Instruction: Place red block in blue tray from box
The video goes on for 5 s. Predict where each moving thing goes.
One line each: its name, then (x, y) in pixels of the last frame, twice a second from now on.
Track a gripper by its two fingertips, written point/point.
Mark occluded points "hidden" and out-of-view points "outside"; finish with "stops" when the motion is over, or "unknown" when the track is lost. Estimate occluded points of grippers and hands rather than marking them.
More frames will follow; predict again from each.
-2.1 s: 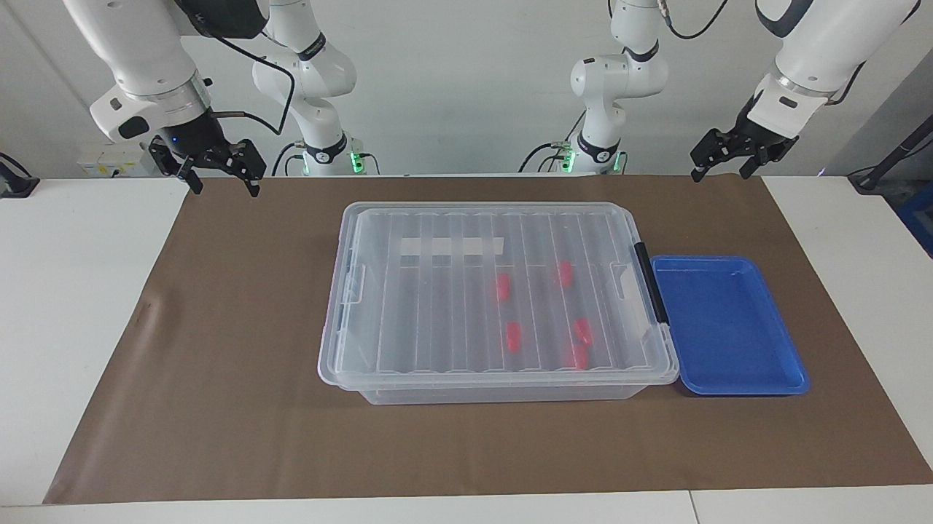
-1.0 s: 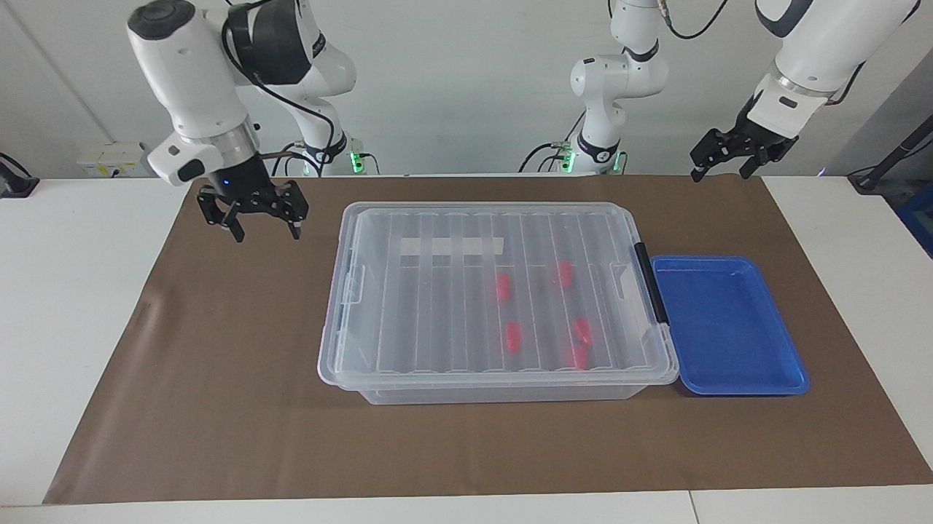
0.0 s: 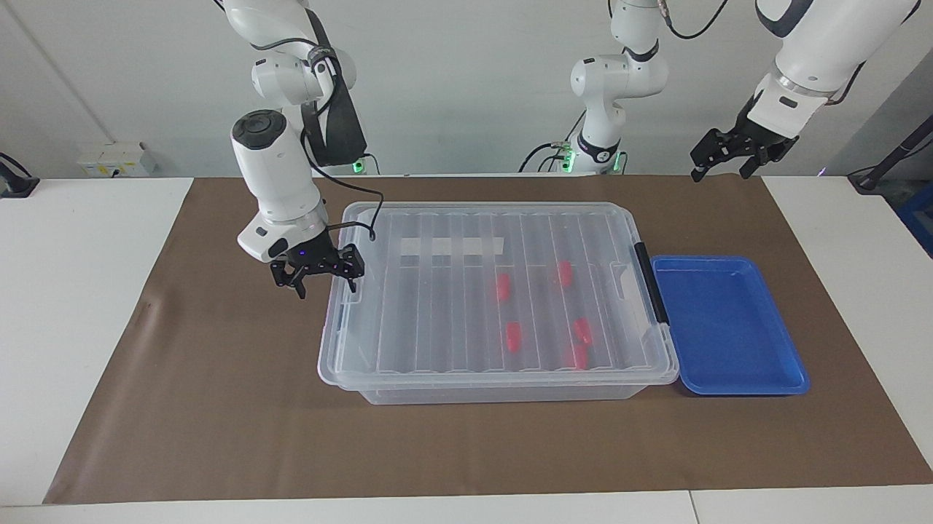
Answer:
clear plastic lid: (494, 293) (483, 291) (445, 290) (415, 289) (388, 288) (366, 288) (354, 287) stops
robot's left gripper: (699, 178)/(744, 174) (699, 178)/(744, 174) (698, 178)/(743, 174) (696, 181)/(741, 176) (675, 192)/(717, 183) (613, 220)/(652, 209) (574, 278)/(611, 264) (571, 305)/(610, 294) (564, 324)/(602, 314) stops
robot's right gripper: (305, 295)/(351, 290) (286, 295)/(333, 289) (250, 291)/(298, 285) (226, 286)/(273, 282) (195, 281)/(243, 275) (176, 278)/(225, 273) (167, 276)/(216, 271) (164, 260)/(215, 255) (159, 217)/(212, 218) (162, 182)/(214, 186) (185, 184)/(237, 188)

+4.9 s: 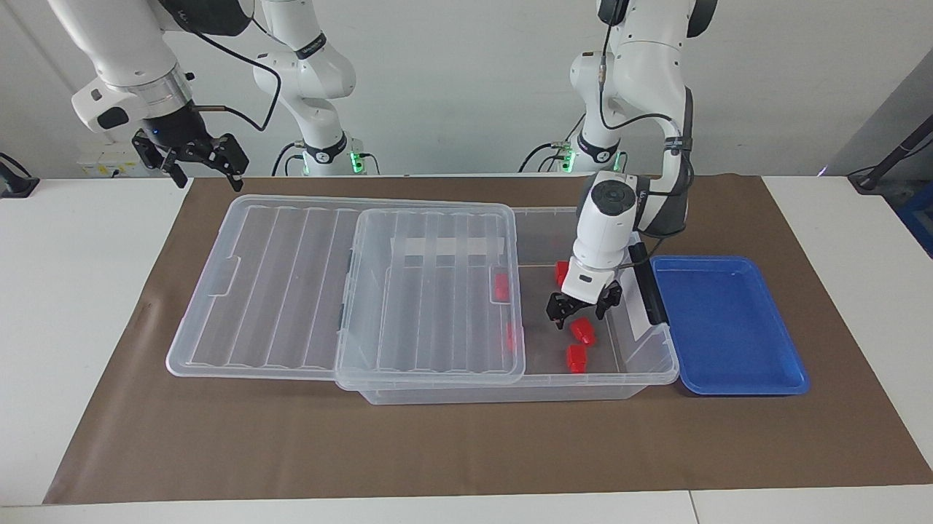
red block: (583, 330) (583, 330) (583, 332) (585, 330) (581, 315) (597, 277) (647, 251) (720, 235) (778, 245) (757, 292) (734, 312)
robot's left gripper: (562, 327)/(598, 318) (561, 328)/(596, 319) (572, 329)/(585, 325) (573, 327)/(586, 323) (567, 313)/(580, 308) (583, 274)/(597, 269) (616, 248)/(631, 243) (713, 225)/(730, 222) (769, 236)/(785, 234) (744, 285)/(759, 284) (722, 309)/(735, 307)
robot's right gripper: (185, 184)/(237, 188) (184, 184)/(236, 188) (177, 184)/(228, 188) (181, 185)/(234, 189) (183, 186)/(236, 189) (182, 186)/(235, 190) (181, 188)/(235, 192) (180, 191)/(234, 194) (150, 230)/(188, 229) (165, 278)/(166, 278) (192, 296)/(192, 296)

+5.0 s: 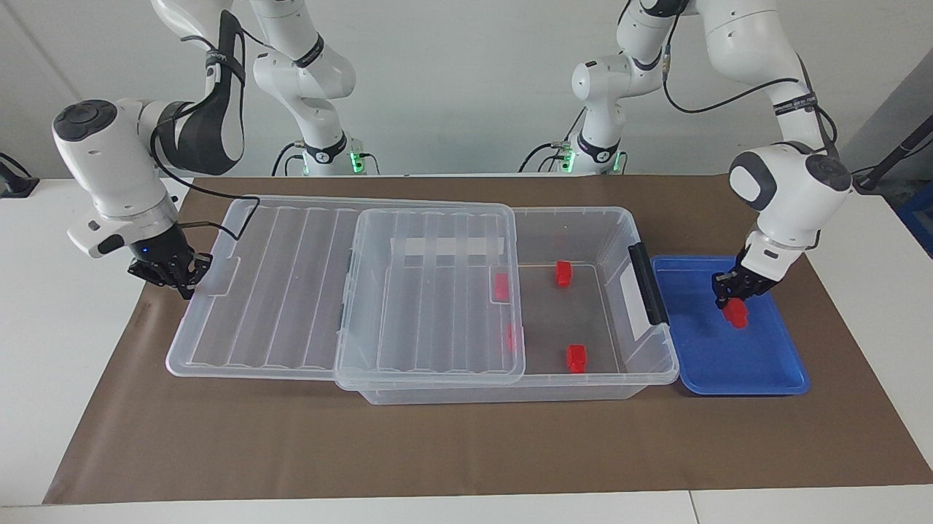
clear plastic lid: (353, 287) (386, 290) (425, 292) (464, 293) (478, 293) (489, 293) stops
robot's left gripper: (723, 306)/(737, 305) (717, 318)/(729, 316) (714, 320)/(727, 318) (702, 317)/(737, 313) (726, 276)/(766, 273) (751, 204)/(797, 202) (727, 153)/(777, 155) (701, 156)/(751, 158) (704, 177)/(751, 174) (710, 190)/(756, 187) (700, 191)/(747, 189)
robot's right gripper: (189, 295)/(190, 295) (223, 299)/(223, 299) (260, 305)/(261, 305) (301, 308)/(302, 308) (313, 307)/(314, 307) (321, 308)/(322, 308) (329, 308)/(329, 308) (296, 302)/(297, 302) (237, 239)/(250, 239) (196, 199)/(246, 202) (201, 200)/(253, 203)

